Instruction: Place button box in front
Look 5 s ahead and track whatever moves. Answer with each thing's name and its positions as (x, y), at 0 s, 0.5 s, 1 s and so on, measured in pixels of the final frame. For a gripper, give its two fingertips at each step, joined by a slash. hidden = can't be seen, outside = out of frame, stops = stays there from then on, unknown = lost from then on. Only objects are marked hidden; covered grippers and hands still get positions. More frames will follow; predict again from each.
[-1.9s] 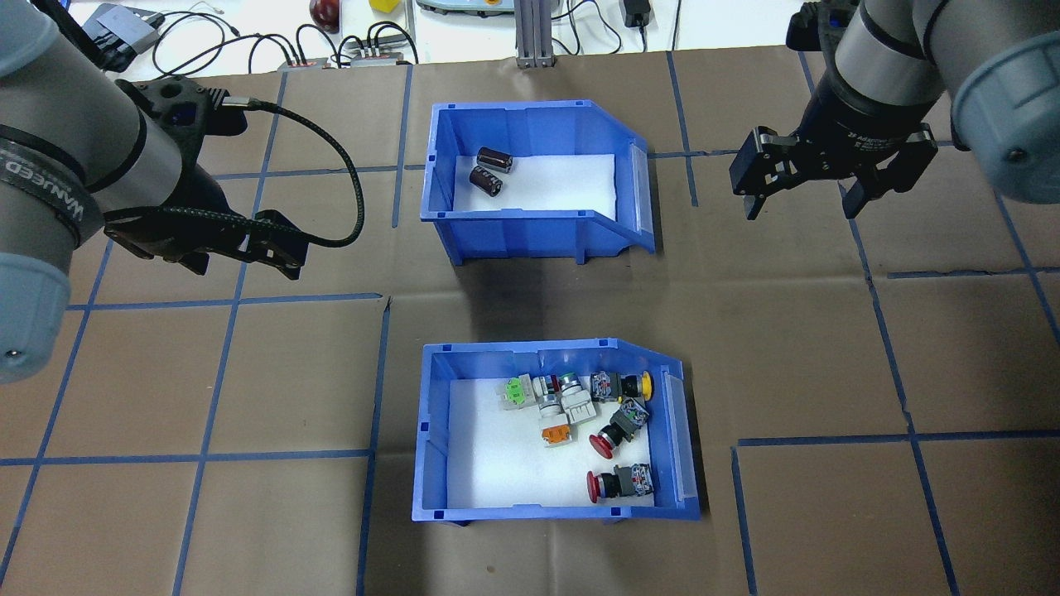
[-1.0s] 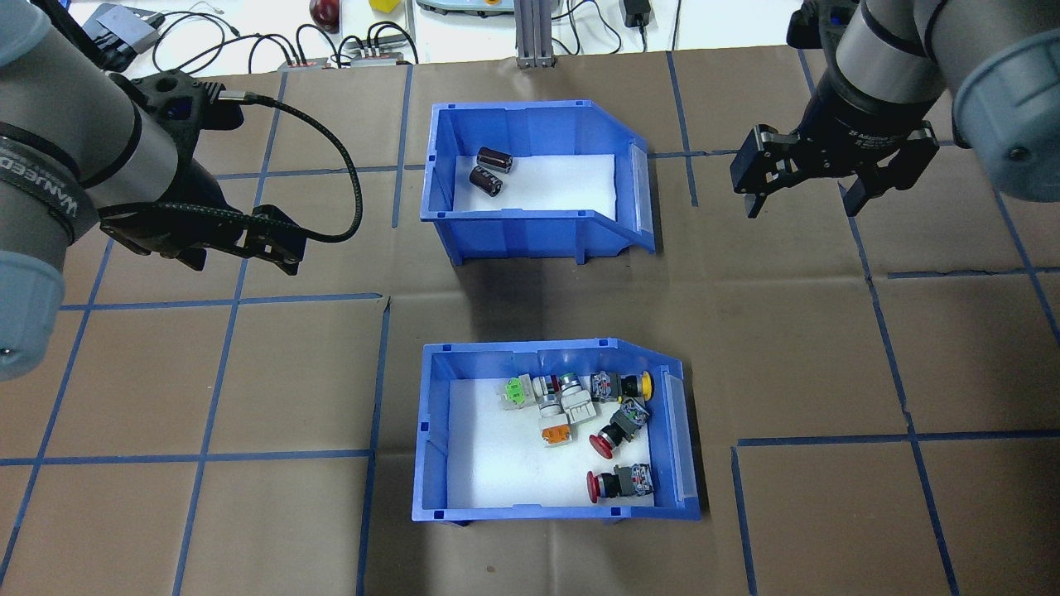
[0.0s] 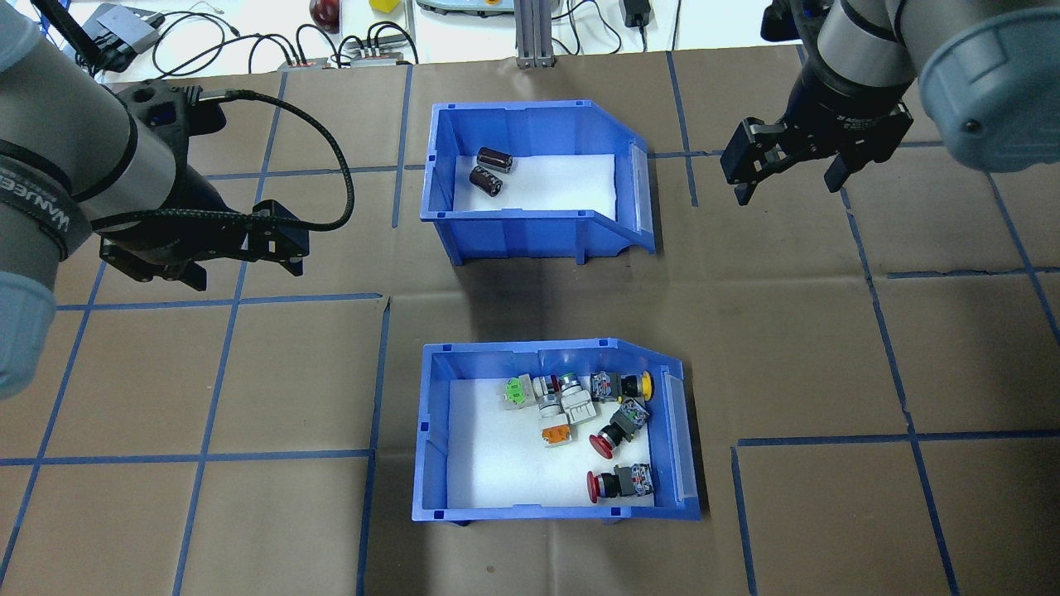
blue bin with push buttons: (556, 430) (556, 430) (556, 430) (556, 430) (556, 430) (556, 430) (556, 430) (555, 433) (551, 427) (508, 371) (474, 268)
blue bin with black capacitors: (538, 182) (538, 182) (538, 182) (538, 182) (538, 182) (538, 182) (538, 182) (535, 179) (551, 141) (656, 93) (783, 81)
robot's left gripper: (209, 281)/(297, 267) (269, 353)/(345, 303) (341, 470)/(384, 388) (422, 549)/(446, 458) (476, 567)/(487, 477) (530, 545)/(529, 462) (531, 534)/(530, 503) (533, 518)/(533, 518) (533, 513)/(533, 513) (487, 453)/(487, 453) (445, 346)/(445, 346)
robot's right gripper: (743, 198)/(826, 186) (736, 179)/(801, 145) (658, 153)/(692, 103) (546, 163)/(563, 109) (506, 197)/(513, 143) (512, 241)/(514, 190) (513, 237)/(515, 221) (514, 226)/(514, 221) (526, 192)/(526, 187) (632, 144)/(632, 139) (763, 129)/(763, 125)

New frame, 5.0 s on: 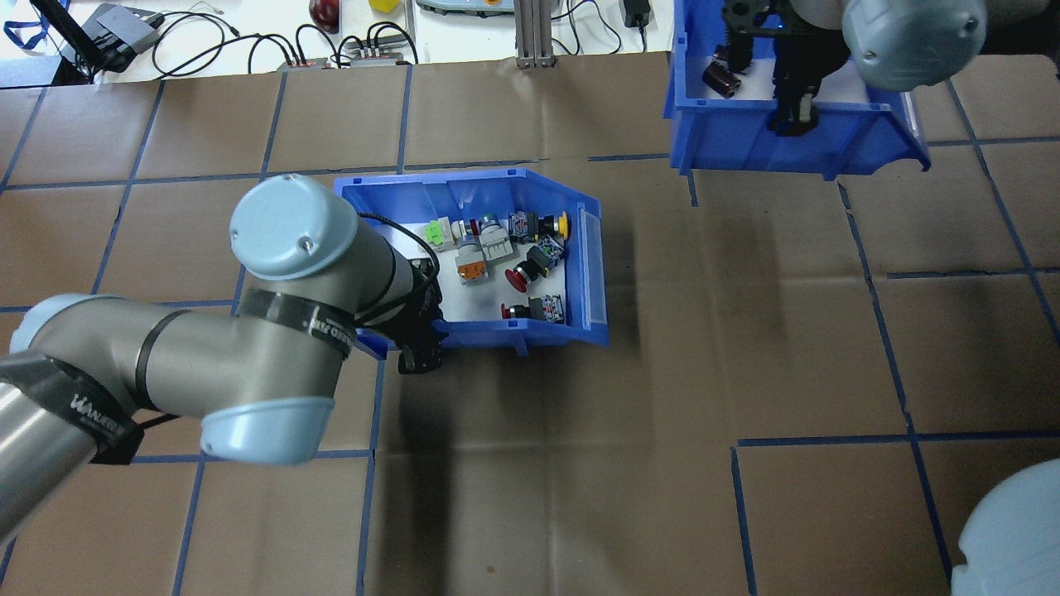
blue bin with push buttons: (470, 258) (490, 166) (524, 146) (555, 157) (565, 166) (565, 173) stops
blue bin with black capacitors: (795, 79) (865, 142) (878, 174) (879, 185) (881, 199) (881, 207) (866, 237) (849, 270) (811, 301) (748, 319) (683, 335)
robot's left gripper: (444, 335)/(444, 335) (463, 222)/(463, 222) (510, 199)/(510, 199) (537, 212)/(537, 212) (547, 220)/(547, 219) (545, 238)/(546, 214) (542, 243)/(541, 205) (513, 217)/(519, 161) (387, 191)/(438, 137) (259, 195)/(347, 175) (215, 222)/(306, 220)
robot's right gripper: (774, 132)/(774, 127) (861, 192)/(860, 187) (884, 228)/(882, 224) (882, 237)/(881, 233) (881, 251)/(879, 246) (880, 266)/(878, 261) (869, 296)/(867, 291) (856, 334)/(854, 327) (812, 367)/(810, 360) (739, 390)/(738, 383) (649, 412)/(648, 405)

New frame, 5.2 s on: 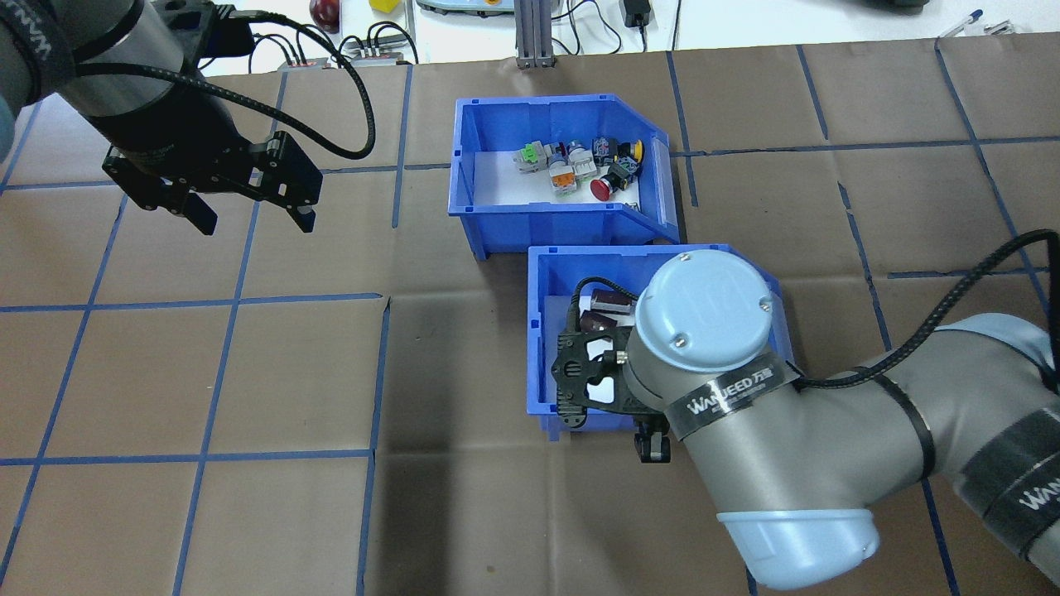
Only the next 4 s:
blue bin with black capacitors: (659, 341) (632, 357) (613, 371) stops
robot's left gripper: (218, 234)/(308, 233) (223, 253)/(311, 253) (219, 253)/(308, 253) (217, 254)/(308, 253) (219, 259)/(309, 258) (222, 265)/(311, 265) (222, 250)/(311, 249) stops
robot's right gripper: (628, 424)/(627, 417) (602, 435)/(602, 428) (591, 473)/(590, 398) (597, 460)/(598, 381) (645, 397)/(660, 319) (724, 312)/(779, 258) (750, 265)/(832, 252) (750, 223)/(837, 229) (751, 205)/(839, 212)

